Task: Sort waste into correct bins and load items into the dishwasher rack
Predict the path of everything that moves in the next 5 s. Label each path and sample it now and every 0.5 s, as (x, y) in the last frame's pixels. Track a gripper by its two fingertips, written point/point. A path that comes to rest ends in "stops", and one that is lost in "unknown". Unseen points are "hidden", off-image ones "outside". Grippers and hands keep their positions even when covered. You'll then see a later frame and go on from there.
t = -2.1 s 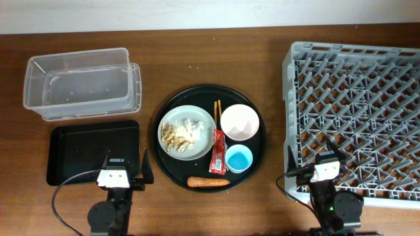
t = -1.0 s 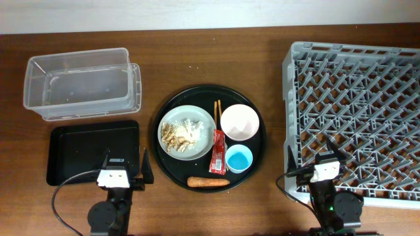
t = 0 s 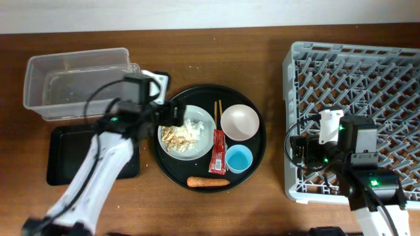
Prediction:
crumpled white napkin: (192, 129) hidden hidden hidden (102, 98) (102, 98) (102, 98) hidden hidden (102, 98) (102, 98)
red wrapper: (218, 152) (218, 152) (218, 152) (218, 152) (202, 142) (162, 116) (122, 90) (114, 85) stops
blue cup: (239, 159) (239, 159) (239, 159) (239, 159) (239, 159) (239, 159) (239, 159) (245, 145) (255, 121) (265, 102) (272, 106)
robot's left gripper: (149, 101)/(180, 105) (196, 128)/(199, 129) (83, 80)/(104, 74) (187, 138)/(207, 144) (206, 162)/(222, 162) (216, 165)/(216, 165) (92, 77)/(98, 73) (210, 134)/(228, 137) (218, 121)/(218, 121) (256, 104)/(256, 104) (250, 103)/(256, 105)
robot's right gripper: (291, 139)/(325, 136) (290, 141)/(324, 139) (290, 142)/(324, 140) (290, 142)/(324, 140) (290, 142)/(324, 140) (290, 142)/(324, 140) (290, 142)/(324, 140) (290, 142)/(324, 140) (294, 133)/(328, 135) (266, 126)/(270, 95) (268, 117)/(270, 100)

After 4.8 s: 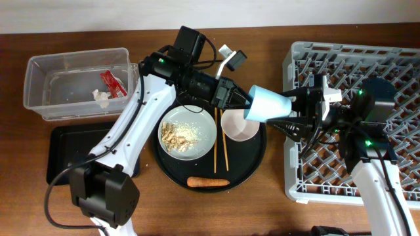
blue cup: (268, 104) (280, 108) (397, 159) (391, 164) stops
pink bowl: (240, 122) (240, 122) (240, 122) (240, 122) hidden hidden hidden (404, 87) (401, 88) hidden hidden
robot's left gripper: (256, 104)/(256, 104) (164, 86)/(188, 90) (122, 88)/(149, 87) (119, 91)/(152, 89) stops
robot's right gripper: (268, 119)/(270, 100) (277, 113)/(288, 108) (398, 150)/(415, 165) (331, 106)/(354, 115) (249, 119)/(259, 118) (372, 55)/(372, 55) (408, 83)/(419, 88) outside (414, 102)/outside outside (396, 93)/(396, 93)

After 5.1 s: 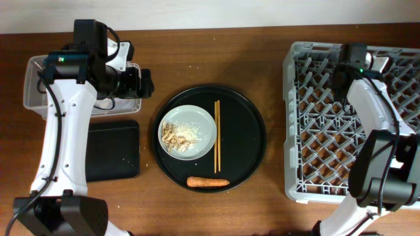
pink bowl: hidden (345, 69) hidden hidden (372, 87) (360, 99) hidden hidden (348, 104) stops
robot's left gripper: (120, 91)/(153, 89) (120, 91)/(153, 89) (120, 91)/(153, 89) (120, 91)/(153, 89) (120, 93)/(153, 90) (120, 93)/(153, 90) (120, 93)/(153, 90) (120, 93)/(153, 90) (110, 104)/(145, 99) stops
robot's right gripper: (390, 97)/(390, 98) (358, 71)/(368, 75) (364, 78)/(364, 78) outside (367, 108)/(377, 109) (278, 83)/(294, 84) (267, 93)/(280, 92) (280, 90)/(304, 88) (217, 146)/(239, 139) (221, 148)/(241, 147) (218, 152)/(238, 151)

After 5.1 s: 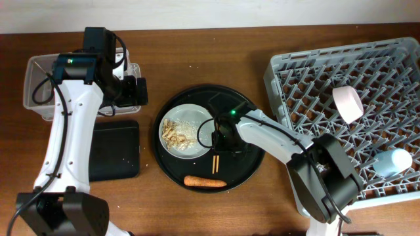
wooden chopstick: (219, 137) (233, 138) (271, 114) (291, 120) stops
wooden chopstick: (215, 138) (215, 138) (215, 138) (215, 138) (221, 135) (236, 127) (286, 127) hidden hidden hidden hidden
pale grey plate: (188, 131) (187, 130) (187, 130) (187, 130) (187, 130) (187, 130) (187, 130) (187, 130) (186, 130) (168, 128) (138, 123)
food scraps: (179, 134) (178, 134) (178, 134) (178, 134) (178, 134) (178, 134) (178, 134) (178, 134) (178, 134) (158, 129) (126, 122)
robot's left gripper: (109, 104)/(144, 99) (109, 104)/(144, 99) (109, 104)/(144, 99) (109, 105)/(144, 100) (109, 105)/(144, 100) (109, 105)/(144, 100) (109, 104)/(144, 100) (153, 90)/(185, 84) (207, 125)/(228, 127) (205, 132)/(205, 132) (171, 123)/(171, 123)
robot's right gripper: (218, 151)/(239, 151) (233, 150)/(233, 150) (301, 122)/(301, 122) (262, 109)/(275, 107) (212, 152)/(228, 150) (231, 148)/(232, 148) (305, 128)/(305, 128) (334, 118)/(351, 125) (328, 117)/(343, 124) stops

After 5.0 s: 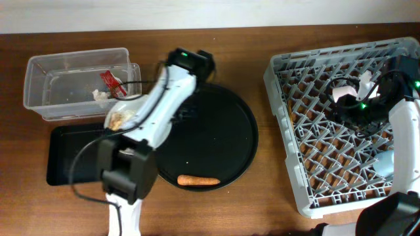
pale grey plate: (138, 123) (111, 129) (100, 140) (106, 130) (109, 121) (99, 130) (66, 157) (119, 135) (201, 120) (213, 138) (214, 138)
food scraps: (126, 122) (106, 136) (85, 150) (88, 152) (90, 152) (91, 152) stops
robot's left gripper: (171, 123)/(171, 123) (135, 111)/(135, 111) (112, 117)/(112, 117) (105, 105)/(105, 105) (105, 102)/(105, 102) (108, 105)/(108, 105) (83, 133)/(83, 133) (130, 130)/(130, 130) (214, 124)/(214, 124) (197, 129)/(212, 135) (139, 123)/(164, 119)
robot's right gripper: (328, 117)/(343, 124) (328, 118)/(343, 124) (328, 118)/(343, 125) (329, 120)/(345, 126) (329, 120)/(345, 127) (329, 120)/(345, 127) (329, 121)/(345, 127) (329, 122)/(345, 128) (329, 122)/(345, 128) (324, 119)/(340, 125) (234, 129)/(247, 127)

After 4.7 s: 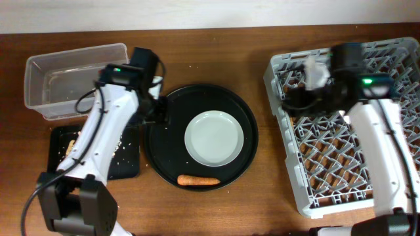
pale grey plate: (214, 138) (214, 138) (234, 118) (264, 101) (322, 97) (317, 103) (313, 110) (319, 104) (293, 91) (261, 91) (239, 100)
robot's left gripper: (148, 123)/(169, 122) (139, 123)/(164, 119) (139, 123)/(164, 119) (139, 123)/(164, 119) (139, 123)/(164, 119) (139, 123)/(165, 119) stops
robot's right gripper: (283, 106)/(300, 107) (237, 137)/(244, 137) (239, 136)/(239, 136) (311, 86)/(312, 86) (355, 83)/(356, 83) (346, 79)/(347, 79) (320, 99)/(329, 100) (326, 98)/(330, 99) (342, 79)/(346, 79) (343, 78)/(350, 78) (283, 82)/(283, 82)

